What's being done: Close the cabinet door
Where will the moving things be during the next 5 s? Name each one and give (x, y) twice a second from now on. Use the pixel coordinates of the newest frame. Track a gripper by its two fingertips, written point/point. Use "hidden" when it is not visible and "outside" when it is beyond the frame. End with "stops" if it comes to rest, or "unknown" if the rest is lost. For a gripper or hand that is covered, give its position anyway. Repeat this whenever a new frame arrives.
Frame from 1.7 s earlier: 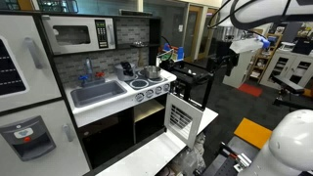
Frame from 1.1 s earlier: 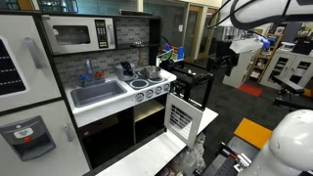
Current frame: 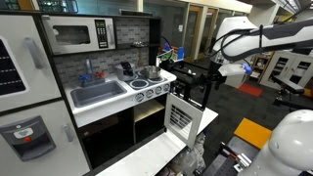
white cabinet door with slatted window: (181, 119) (181, 119) (181, 119) (181, 119) (181, 119) (181, 119) (181, 119) (180, 120) (177, 122) (174, 123) (170, 124)
gripper: (215, 89)/(202, 91) (211, 97)/(199, 100) (208, 101)/(197, 105) (208, 105)/(196, 108) (207, 104)/(196, 107) (203, 104)/(192, 107) (198, 109)/(187, 112) (191, 112)/(181, 114) (185, 114)/(175, 116) (180, 115)/(171, 118) (173, 116)/(164, 121)

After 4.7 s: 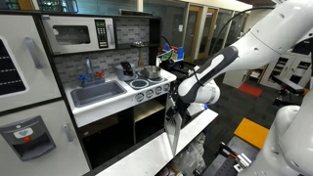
white cabinet door with slatted window: (172, 124) (167, 124) (163, 124) (159, 124) (159, 124) (159, 124) (158, 123) (156, 123) stops
gripper: (178, 115)/(168, 120) (169, 116)/(161, 122) (163, 115)/(154, 121) (160, 114)/(150, 120) (160, 114)/(150, 120) (160, 114)/(150, 120) (159, 114)/(150, 120) (154, 109)/(143, 115) (151, 110)/(140, 116) (159, 120)/(150, 127) (165, 120)/(158, 128)

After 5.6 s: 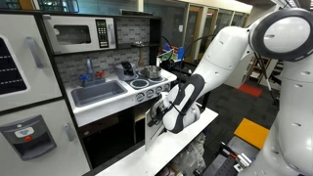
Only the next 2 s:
white cabinet door with slatted window: (156, 122) (151, 118) stops
gripper: (157, 117)/(150, 125) (151, 108)/(142, 115) (147, 114)/(138, 122) (148, 114)/(139, 121) (156, 100)/(146, 106)

